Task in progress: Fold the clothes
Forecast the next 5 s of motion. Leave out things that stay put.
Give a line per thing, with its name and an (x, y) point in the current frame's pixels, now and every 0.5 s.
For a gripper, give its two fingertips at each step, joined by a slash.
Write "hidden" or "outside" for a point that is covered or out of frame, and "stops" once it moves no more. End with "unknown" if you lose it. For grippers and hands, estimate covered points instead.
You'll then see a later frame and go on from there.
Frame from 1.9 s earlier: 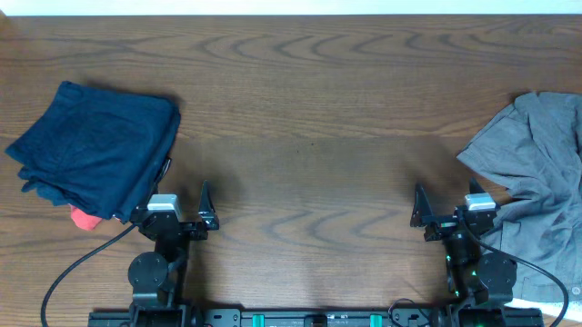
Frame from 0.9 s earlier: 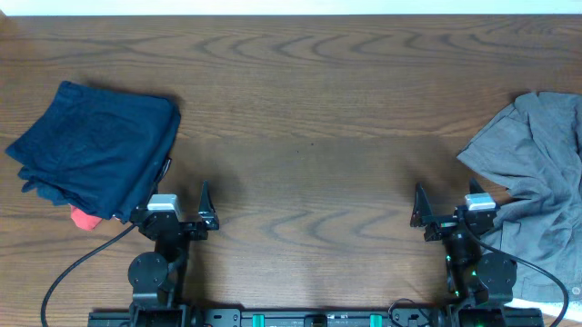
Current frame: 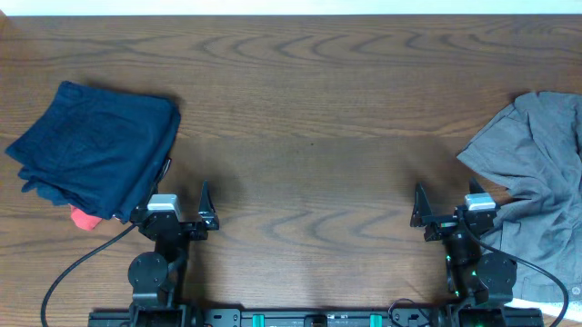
grey shorts: (544, 193) (544, 193) (544, 193) (544, 193) (536, 186) (515, 169) (495, 152) (486, 145) (486, 145) (464, 150) (437, 154)
robot's left gripper: (159, 184)/(206, 183) (168, 192)/(213, 193) (168, 197)/(213, 193) (174, 204)/(218, 198) (175, 205)/(219, 199) (175, 200)/(219, 194) (176, 199)/(219, 193) (187, 188)/(229, 183) stops
robot's right gripper: (418, 184)/(467, 179) (414, 186)/(461, 181) (423, 170)/(471, 173) (431, 161)/(477, 161) (471, 163)/(501, 165) (435, 90)/(435, 90) (407, 71)/(451, 77) (405, 171)/(448, 177) (376, 213)/(396, 212) (332, 182)/(332, 182) (305, 166)/(331, 157)

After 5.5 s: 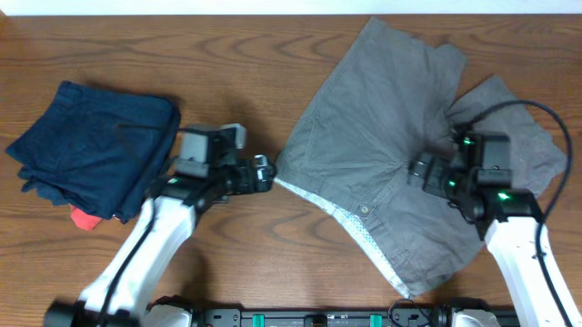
grey shorts: (411, 159) (375, 150) (340, 142) (326, 138) (326, 138) (326, 138) (325, 138) (324, 139) (324, 139) (324, 139) (326, 144)
robot's left gripper: (241, 171)/(278, 169) (284, 177)/(292, 177) (223, 94)/(232, 90) (208, 202)/(245, 182) (205, 227)/(245, 205) (236, 240)/(262, 216) (247, 233)/(249, 231) stops
robot's right gripper: (411, 165)/(452, 179) (429, 176)/(471, 194) (429, 178)/(471, 196) (426, 199)/(468, 219) (426, 200)/(462, 229) (432, 206)/(460, 243) (436, 222)/(451, 245) (445, 211)/(461, 237) (443, 203)/(458, 228) (434, 185)/(449, 211) (438, 183)/(455, 212)

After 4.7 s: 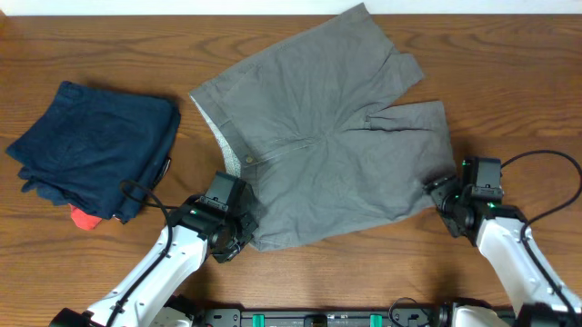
grey shorts: (324, 139) (327, 148) (331, 157) (335, 165) (342, 136) (327, 123) (320, 119) (321, 120) (328, 128) (347, 139) (364, 149)
robot's left gripper: (247, 236)/(248, 235) (247, 236)/(248, 235) (245, 242)/(246, 242) (241, 247)/(242, 247) (232, 180)/(232, 179) (208, 119)/(209, 118) (214, 138)/(239, 117) (220, 167)/(246, 146) (221, 194)/(249, 172) (218, 200)/(249, 181) (217, 200)/(249, 181)
robot's right gripper: (433, 186)/(449, 214) (437, 188)/(454, 216) (449, 215)/(449, 215) (484, 218)/(484, 218) (482, 122)/(482, 122) (410, 48)/(420, 50) (399, 85)/(419, 89) (404, 106)/(432, 114) (435, 153)/(435, 153) (457, 160)/(467, 164) (441, 155)/(457, 160)

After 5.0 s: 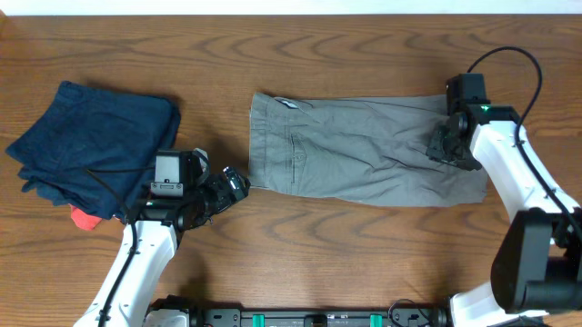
grey shorts: (364, 149) (364, 149) (364, 149) (364, 149) (364, 149) (364, 148) (364, 149) (368, 151) (359, 157) (333, 166) (318, 166)
robot's left gripper: (217, 200)/(249, 181) (217, 201)/(249, 182) (217, 201)/(249, 182) (218, 188)/(249, 171) (218, 189)/(249, 172) (218, 189)/(249, 172) (225, 159)/(257, 149) (258, 140)/(280, 133) (274, 168)/(275, 167) (251, 149)/(251, 149) (247, 145)/(248, 145)
robot's right gripper: (441, 155)/(458, 160) (439, 143)/(446, 145) (426, 86)/(439, 90) (383, 113)/(391, 113) (353, 132)/(363, 130) (362, 95)/(371, 95) (378, 129)/(397, 128) (385, 151)/(404, 151) (389, 151)/(391, 151) (338, 185)/(338, 184) (285, 202)/(287, 202)

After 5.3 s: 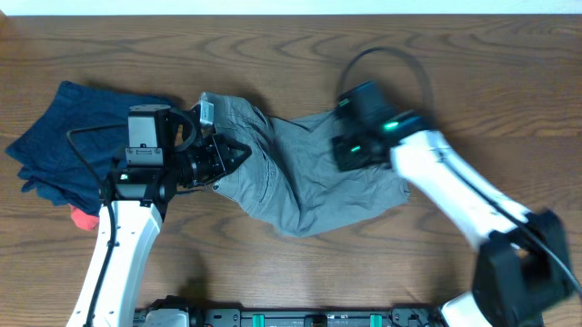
grey shorts: (307, 166) (309, 166) (320, 168) (323, 171) (325, 174) (327, 177) (332, 182) (340, 175) (347, 170) (352, 175) (357, 174)
robot's left gripper: (249, 150)/(250, 149) (253, 148)/(254, 148) (301, 153)/(302, 152) (323, 167)/(329, 166) (284, 140)/(303, 136) (269, 136)/(291, 133) (270, 171)/(289, 167) (280, 176)/(301, 173) (275, 139)/(300, 137) (288, 199)/(297, 197) (275, 163)/(310, 160)
robot's right gripper: (339, 158)/(342, 158) (383, 194)/(386, 194) (366, 210)/(368, 210) (358, 215)/(361, 215) (395, 148)/(399, 148) (337, 168)/(341, 168) (367, 229)/(371, 229) (407, 169)/(412, 170) (403, 174)/(408, 175) (395, 170)/(407, 173) (395, 156)/(409, 158)

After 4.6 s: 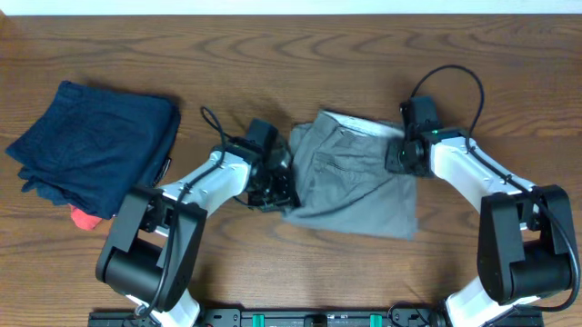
grey shorts: (353, 175) (357, 174) (357, 174) (357, 173) (325, 166) (180, 120) (121, 97) (95, 82) (78, 83) (81, 112) (84, 138)
robot's left gripper: (291, 206)/(301, 204) (277, 149)/(313, 147) (293, 160)/(324, 158) (327, 157)/(341, 158) (302, 142)/(302, 142) (146, 96)/(147, 96) (47, 82)/(48, 82) (26, 55)/(27, 55) (37, 78)/(37, 78) (52, 127)/(53, 127) (47, 187)/(54, 150)
robot's right gripper: (395, 161)/(407, 164) (395, 157)/(410, 159) (394, 159)/(410, 161) (395, 160)/(410, 162) (407, 160)/(425, 163) (416, 160)/(435, 162) (416, 161)/(435, 163) (416, 161)/(436, 164) (416, 165)/(436, 167) stops

